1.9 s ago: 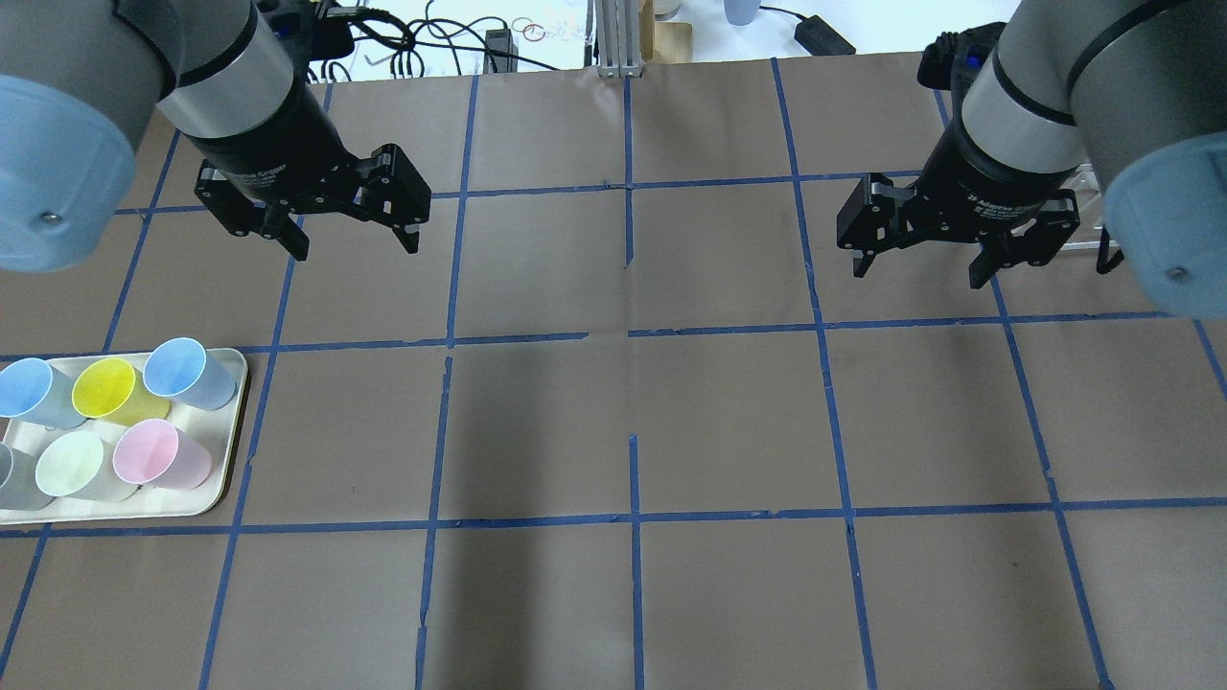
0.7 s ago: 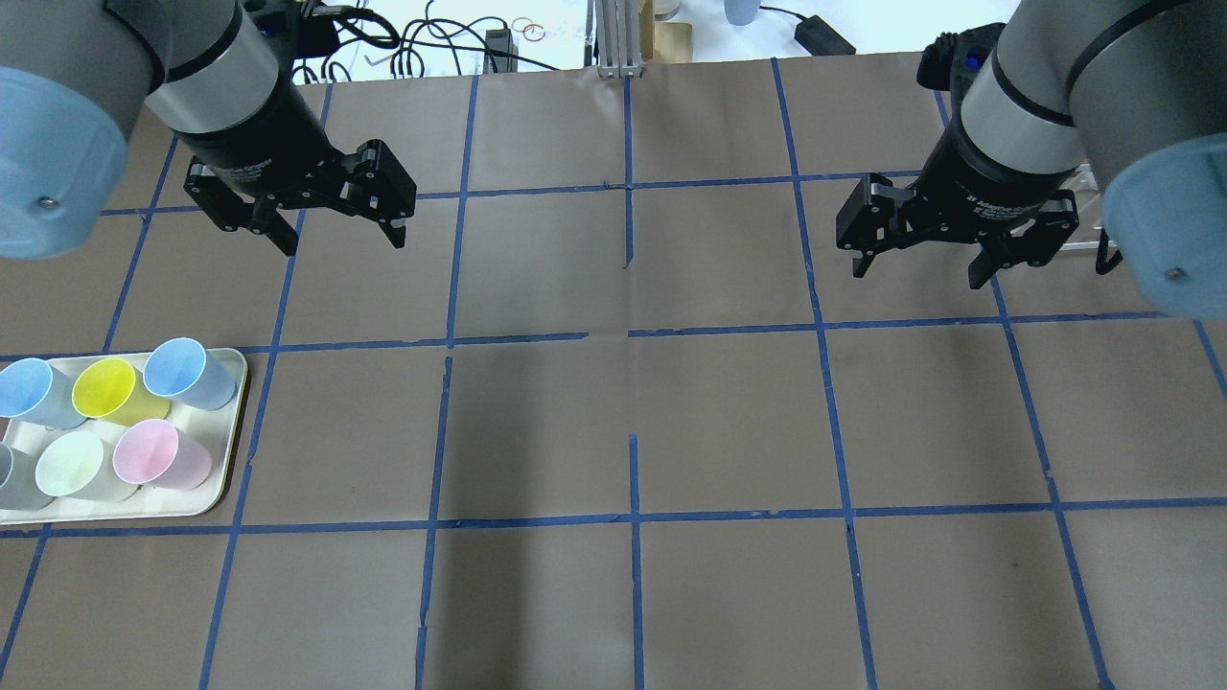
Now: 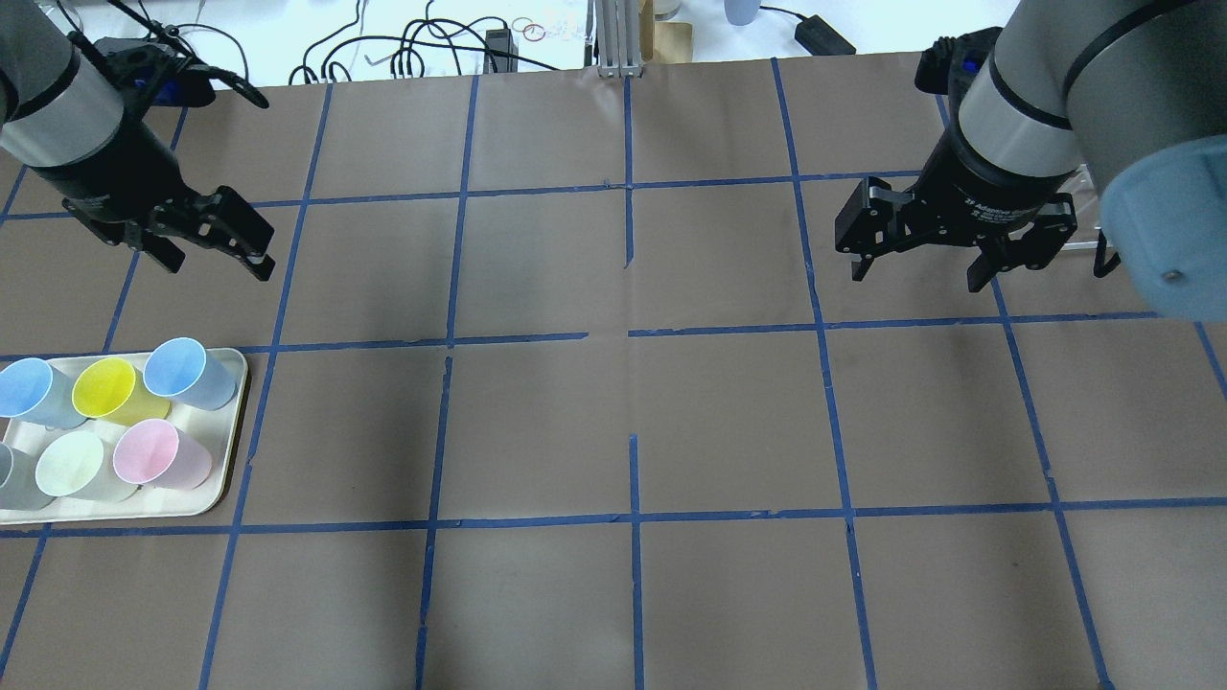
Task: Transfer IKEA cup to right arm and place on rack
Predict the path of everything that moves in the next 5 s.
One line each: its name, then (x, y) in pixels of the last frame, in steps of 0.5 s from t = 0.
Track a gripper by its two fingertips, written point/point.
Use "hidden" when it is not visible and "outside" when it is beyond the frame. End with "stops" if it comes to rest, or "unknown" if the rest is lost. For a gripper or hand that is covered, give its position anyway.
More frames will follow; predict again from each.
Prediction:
light blue cup: (190, 374) (190, 374) (190, 374) (190, 374) (190, 374) (190, 374) (177, 360) (212, 322) (322, 268) (411, 183) (498, 97)
robot's left gripper: (179, 266)/(262, 274) (112, 296)/(168, 328) (119, 320)/(156, 364) (144, 335)/(175, 377) (157, 341)/(186, 379) (172, 356)/(184, 371) (166, 348)/(167, 349) (197, 316)/(198, 317) (310, 275)/(311, 274) (406, 184)/(406, 182) (512, 106)/(512, 103)
robot's right gripper: (863, 272)/(969, 283) (863, 271)/(969, 282) (864, 270)/(970, 281) (864, 270)/(970, 281) (863, 271)/(968, 282) (858, 269)/(963, 280) (859, 271)/(964, 281) (813, 261)/(913, 280) (681, 196)/(762, 249) (675, 56)/(713, 166) (698, 30)/(697, 151)

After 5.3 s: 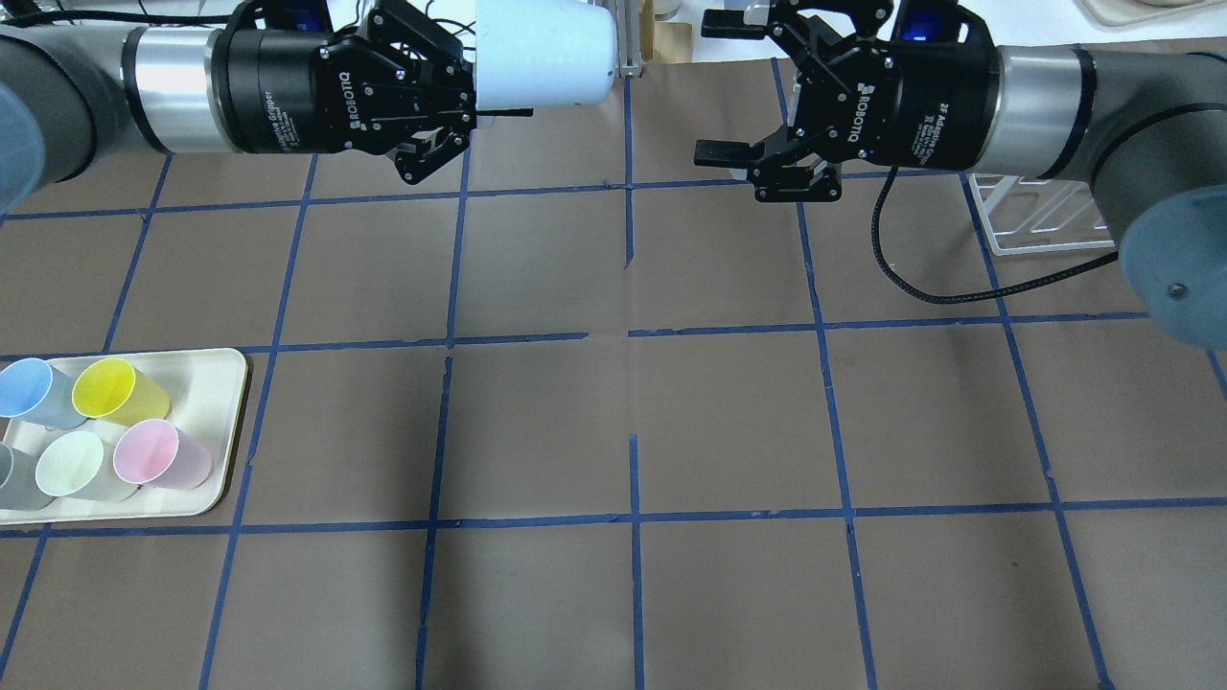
light blue cup: (544, 52) (586, 62) (592, 63) (592, 64) (592, 64) (590, 62) (602, 51) (660, 18) (752, 20) (846, 102) (959, 197)
robot's left gripper: (538, 98)/(538, 95) (577, 113)/(577, 110) (581, 115)/(581, 112) (581, 116)/(581, 112) (581, 116)/(581, 113) (579, 115)/(580, 112) (579, 118)/(580, 111) (560, 155)/(564, 54) (525, 176)/(547, 68) (455, 216)/(510, 145) (356, 230)/(441, 197)
robot's right gripper: (701, 27)/(694, 145) outside/(678, 119) outside/(651, 124) (655, 8)/(639, 136) (645, 13)/(631, 139) (629, 32)/(621, 121) (633, 24)/(624, 113) outside/(693, 74) outside/(792, 47) (859, 63)/(880, 124) (969, 187)/(1023, 206)

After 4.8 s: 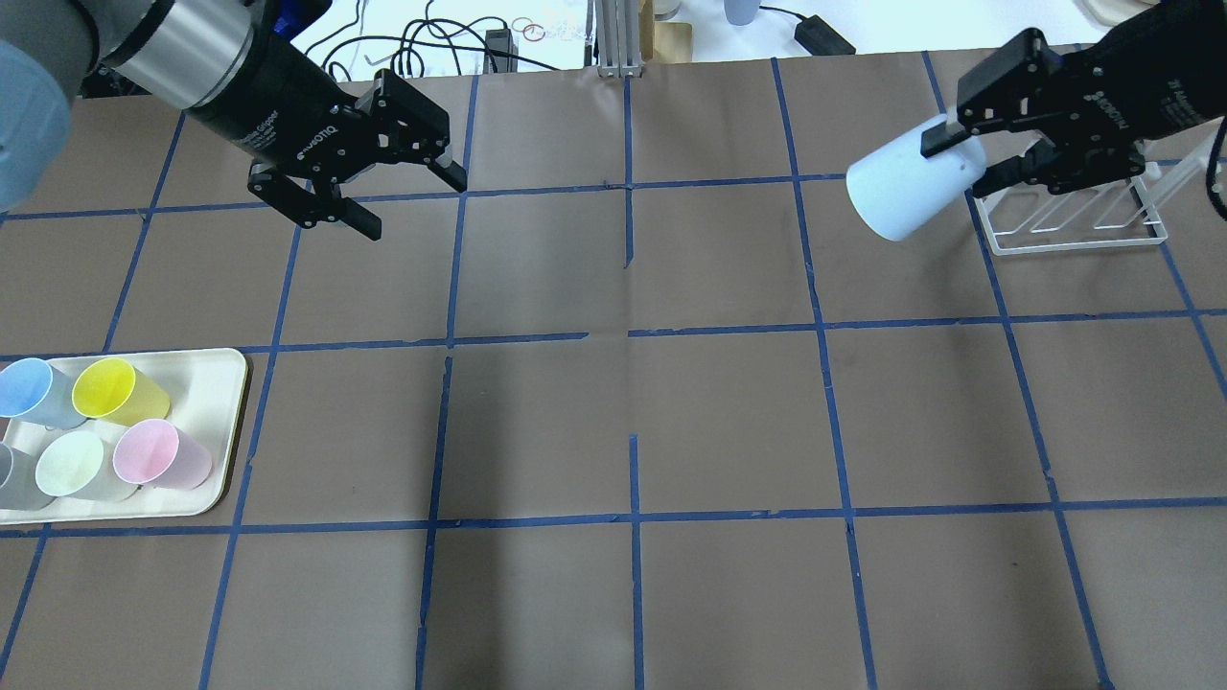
light blue cup: (914, 178) (1047, 226) (1115, 202) (1125, 180) (1132, 170) (1127, 167) (1115, 172) (1101, 185) (1089, 197) (1085, 202) (1080, 206)
robot's left gripper: (382, 230)/(460, 186) (292, 228)/(389, 209) (264, 224)/(365, 209) stops
robot's right gripper: (929, 150)/(974, 185) (1055, 214)/(1118, 208) (1120, 190)/(1183, 178) (1126, 164)/(1184, 155) (1138, 156)/(1195, 148) (1133, 153)/(1188, 146) (1121, 159)/(1174, 152) (1108, 172)/(1158, 166) (1096, 184)/(1145, 180) (1090, 189)/(1138, 185) (1084, 191)/(1145, 186)

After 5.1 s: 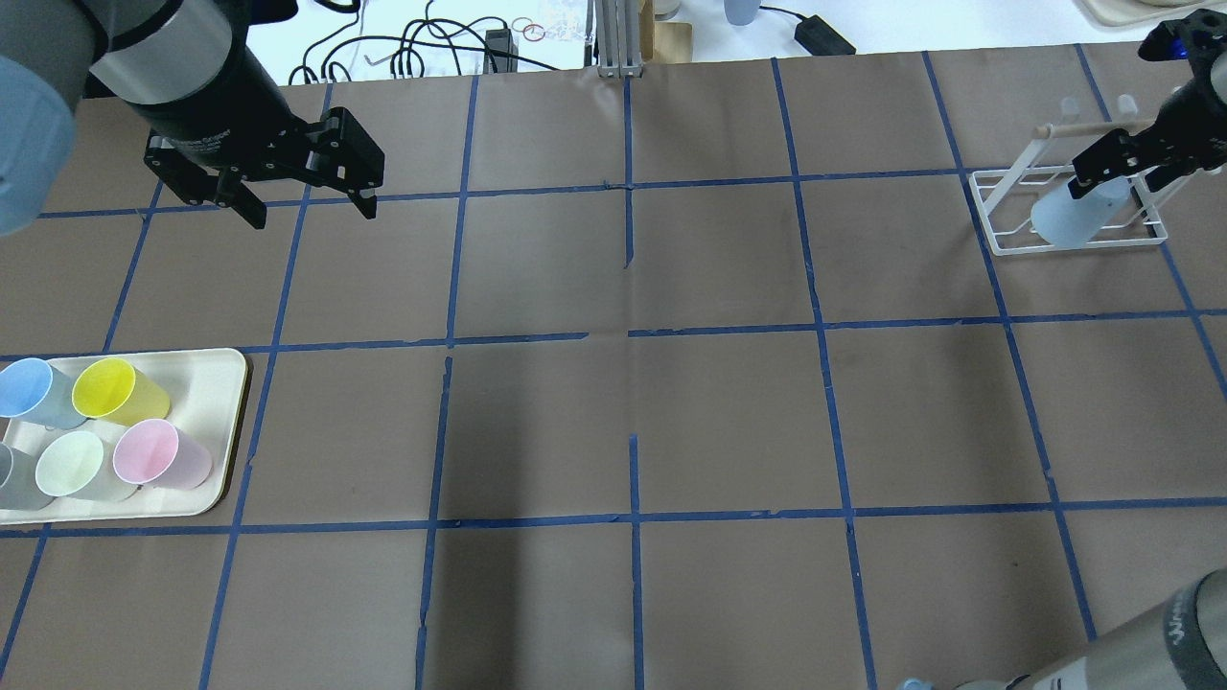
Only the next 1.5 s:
robot's right gripper: (1084, 189)/(1153, 183) (1102, 179)/(1182, 175) (1033, 181)/(1129, 184) (900, 226)/(1001, 221)

